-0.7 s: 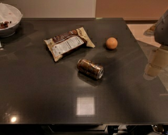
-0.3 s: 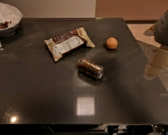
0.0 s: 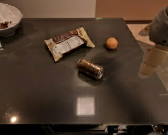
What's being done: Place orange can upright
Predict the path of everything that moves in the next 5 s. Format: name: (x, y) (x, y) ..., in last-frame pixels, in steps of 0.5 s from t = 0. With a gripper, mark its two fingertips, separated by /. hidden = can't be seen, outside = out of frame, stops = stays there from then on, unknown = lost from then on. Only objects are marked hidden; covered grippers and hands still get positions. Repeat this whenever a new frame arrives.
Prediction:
orange soda can: (91, 69) (91, 69) (91, 69) (91, 69) (91, 69) (91, 69) (91, 69) (91, 69) (91, 69) (91, 65) (91, 62)
robot gripper: (143, 77)/(140, 33) (125, 73)/(126, 35) (111, 73)/(114, 39) (98, 74)/(105, 43) (86, 76)/(95, 48) (82, 77)/(92, 51) (79, 78)/(90, 55) (81, 75)/(89, 58) (82, 72)/(88, 61) (82, 69)/(89, 58) (83, 64)/(91, 53)

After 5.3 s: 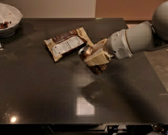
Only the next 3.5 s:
orange soda can: (92, 60) (95, 58) (96, 59) (95, 62) (93, 64) (93, 65) (94, 66) (95, 67)
robot gripper: (85, 61)/(92, 50) (89, 61)/(95, 48) (92, 61)/(97, 49) (91, 64)/(96, 52) (91, 66)/(96, 55) (91, 67)/(96, 56) (93, 74)/(97, 52) (96, 80)/(98, 49)

